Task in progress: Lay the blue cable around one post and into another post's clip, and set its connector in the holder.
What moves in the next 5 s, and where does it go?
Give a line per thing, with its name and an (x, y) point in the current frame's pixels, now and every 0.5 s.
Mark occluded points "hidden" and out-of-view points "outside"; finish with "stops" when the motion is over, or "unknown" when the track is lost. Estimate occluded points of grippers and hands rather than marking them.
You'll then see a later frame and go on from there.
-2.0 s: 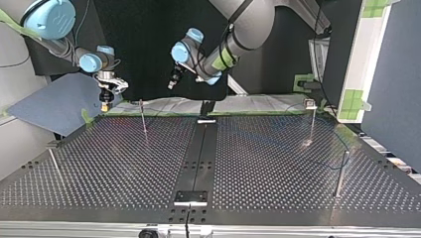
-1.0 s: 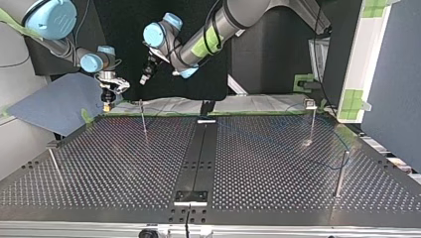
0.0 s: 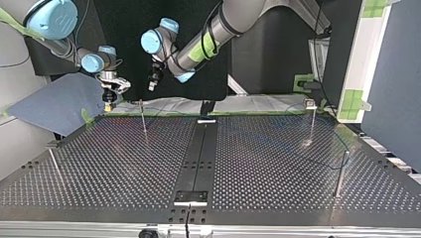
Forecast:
robot's left gripper: (153, 87) (156, 87) (156, 87) (156, 87) (157, 88) (162, 88) (164, 86) (167, 92) (170, 93) (172, 97) (178, 99)
robot's right gripper: (110, 107) (111, 107) (111, 107) (111, 107) (111, 107) (111, 107) (112, 107) (113, 107) (115, 102) (117, 99) (120, 98)

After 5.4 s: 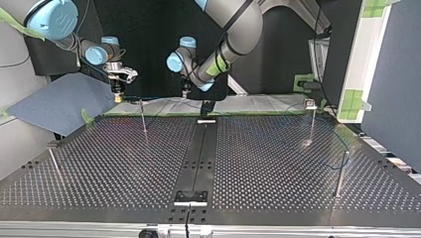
robot's left gripper: (186, 94) (180, 98) (177, 101) (181, 104) (180, 107) (179, 104) (179, 105) (180, 106) (179, 108) (177, 107) (166, 99)

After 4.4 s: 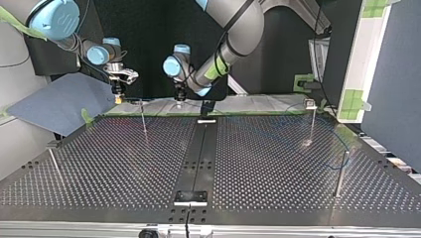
robot's left gripper: (180, 106) (167, 102) (171, 96) (178, 98) (183, 97) (177, 101) (174, 107) (175, 101) (175, 100) (179, 101) (183, 102)

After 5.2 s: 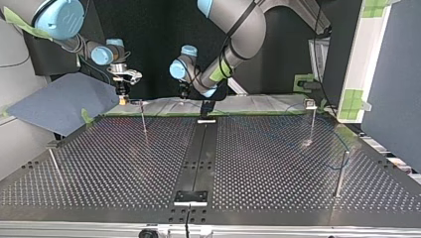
robot's left gripper: (183, 103) (184, 106) (182, 105) (182, 104) (180, 104) (177, 103) (169, 101) (164, 96) (154, 100) (156, 101) (157, 102)
robot's right gripper: (124, 100) (125, 101) (126, 101) (126, 101) (126, 101) (123, 101) (118, 101) (113, 102) (111, 104) stops

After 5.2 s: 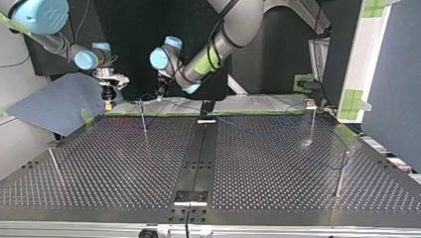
robot's left gripper: (159, 100) (159, 101) (157, 100) (157, 104) (158, 105) (161, 103) (163, 105) (161, 103) (159, 102) (150, 95) (142, 95)

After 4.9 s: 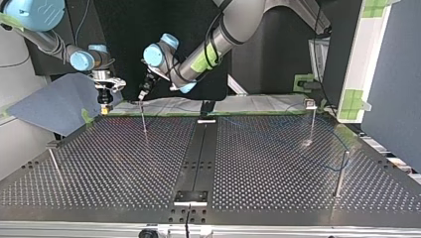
robot's left gripper: (143, 95) (145, 95) (148, 94) (151, 93) (152, 93) (152, 93) (150, 91) (148, 96) (159, 113) (172, 124) (176, 119)

